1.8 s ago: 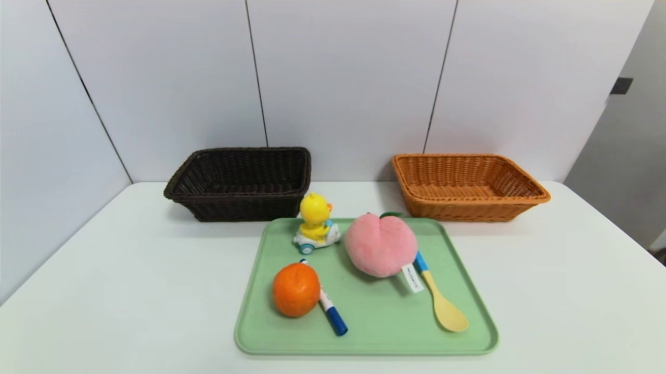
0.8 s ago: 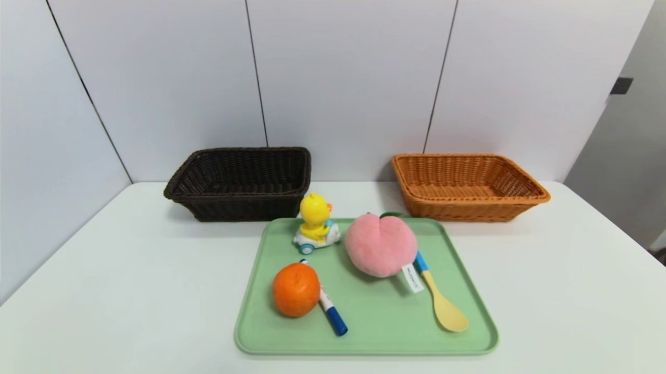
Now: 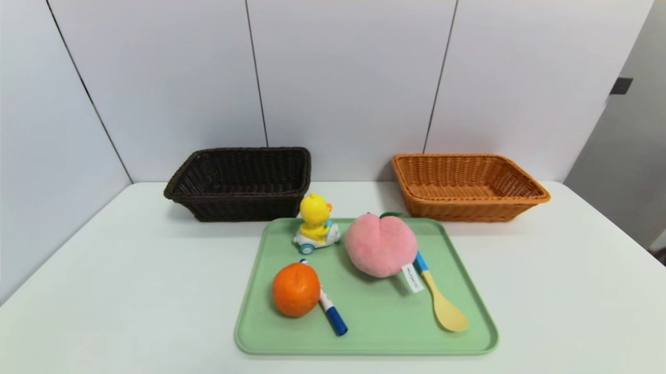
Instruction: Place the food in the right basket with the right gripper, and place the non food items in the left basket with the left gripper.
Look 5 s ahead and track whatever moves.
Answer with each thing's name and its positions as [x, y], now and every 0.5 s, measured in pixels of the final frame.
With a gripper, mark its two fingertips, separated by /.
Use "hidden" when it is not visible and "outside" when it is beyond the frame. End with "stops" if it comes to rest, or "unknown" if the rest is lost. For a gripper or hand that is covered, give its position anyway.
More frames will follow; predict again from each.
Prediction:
orange fruit: [297, 290] [297, 290] [297, 290] [297, 290] [297, 290] [297, 290] [297, 290] [297, 290] [294, 288] [291, 286] [323, 224]
left gripper: outside [43, 296]/[4, 284] [121, 277]/[71, 264] [151, 272]/[92, 258] [134, 280]/[68, 268] [128, 283]/[60, 273] [128, 284]/[59, 273] [127, 284]/[59, 273] [126, 285]/[58, 275] [124, 287]/[56, 276] [121, 287]/[52, 276]
right gripper: outside outside outside [477, 231]/[518, 205] [386, 251]/[426, 214] [314, 268]/[350, 230] [278, 296]/[309, 256] [269, 304]/[300, 265] [269, 303]/[297, 268] [270, 301]/[295, 270] [302, 233]/[323, 210]

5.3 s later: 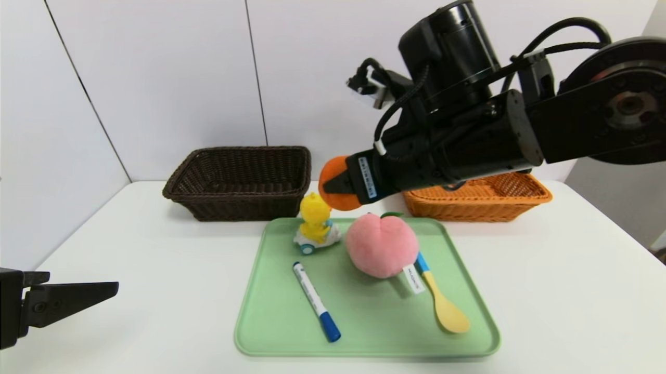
orange fruit: [344, 183] [411, 144] [438, 150] [435, 177] [431, 181] stops
left gripper: [119, 287]/[50, 276] [118, 287]/[49, 277] [118, 290]/[49, 279] [118, 297]/[49, 287] [116, 301]/[48, 290] [115, 302]/[46, 291] [114, 300]/[45, 289] [129, 289]/[61, 281] [184, 274]/[130, 264] [254, 259]/[218, 245] [293, 259]/[241, 248]
right gripper: [323, 188]/[341, 170] [392, 143]/[407, 133] [420, 147]/[434, 139] [419, 174]/[433, 164] [415, 184]/[432, 168] [423, 176]/[442, 157] [445, 147]/[465, 132] [480, 141]/[509, 124] [494, 172]/[535, 155] [494, 215]/[544, 199] [483, 217]/[537, 202]

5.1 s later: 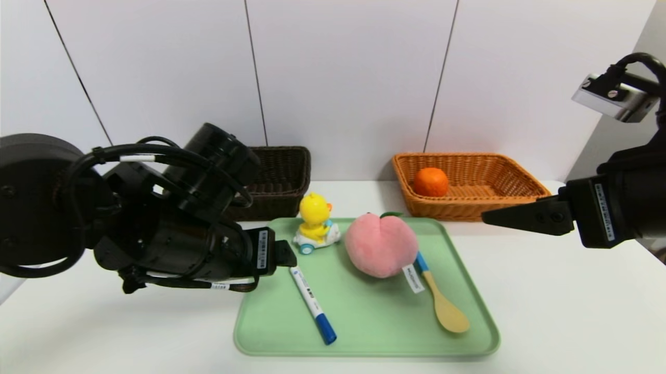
blue and white marker: [313, 303] [313, 303] [313, 303] [313, 303] [313, 303] [313, 303] [309, 305] [308, 301] [291, 259] [239, 202] [217, 163]
left gripper: [297, 260]/[241, 249] [325, 270]/[261, 261] [335, 279]/[264, 274] [342, 287]/[267, 287] [342, 295]/[274, 295] [332, 300]/[290, 300] [314, 302]/[304, 302] [313, 297]/[303, 297] [298, 256]/[287, 252] [245, 202]/[235, 196] [220, 168]/[213, 158]
right gripper: [481, 216]/[536, 202] [470, 222]/[524, 207] [465, 227]/[519, 212] [462, 232]/[516, 217] stops

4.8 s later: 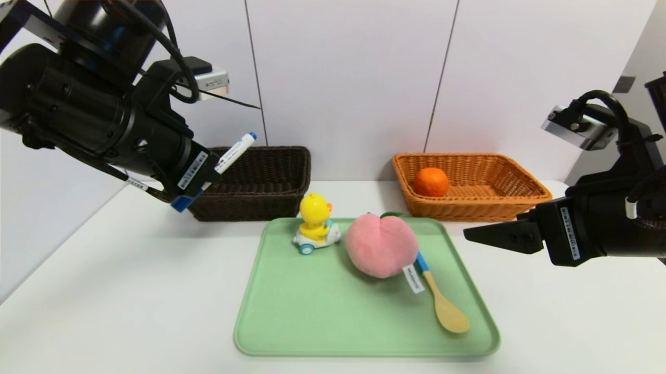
blue and white marker: [214, 172] [220, 150] [234, 154] [239, 166] [242, 173] hidden hidden hidden hidden hidden hidden
left gripper: [220, 177]/[212, 167] [221, 157]/[215, 147] [231, 161]/[228, 151] [238, 173]/[233, 163] [243, 178]/[235, 167] [247, 175]/[231, 158] [254, 153]/[232, 136] [269, 156]/[237, 136] [297, 226]/[250, 185] [315, 295]/[283, 234] [319, 297]/[290, 242]
right gripper: [463, 233]/[516, 217] [468, 234]/[522, 217] [475, 237]/[529, 221] [475, 241]/[529, 225] [476, 243]/[530, 226] [476, 243]/[530, 226] [476, 237]/[530, 223] [477, 236]/[530, 223] [477, 240]/[530, 225] stops

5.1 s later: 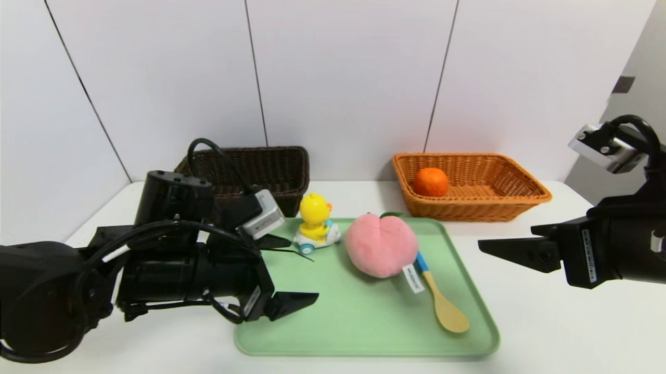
left gripper: [319, 296]/[291, 243] [319, 280]/[293, 234] [318, 265]/[295, 226] [320, 257]/[298, 222] [324, 248]/[302, 215] [329, 245]/[309, 212] [336, 245]/[315, 212] [339, 244]/[317, 211] [341, 242]/[319, 211] [340, 240]/[322, 214] [335, 235]/[324, 219]

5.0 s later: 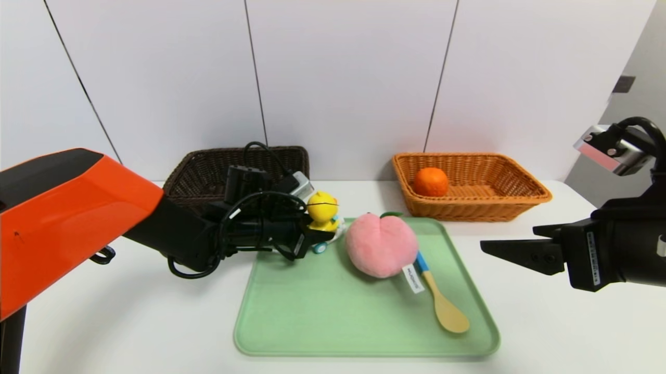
yellow duck toy on scooter: [324, 222] [323, 222] [323, 219] [316, 198] [269, 137] [238, 131] [238, 153] [241, 164] [244, 171] [246, 176] [247, 178]
left gripper: [335, 235]/[324, 219] [335, 235]/[324, 219] [336, 234]/[324, 217] [331, 214]/[318, 198] [286, 154]/[272, 142] [254, 145]/[244, 135] [251, 164]/[242, 155] [255, 174]/[244, 165] [254, 161]/[240, 153] [254, 146]/[236, 140] [247, 125]/[224, 117]

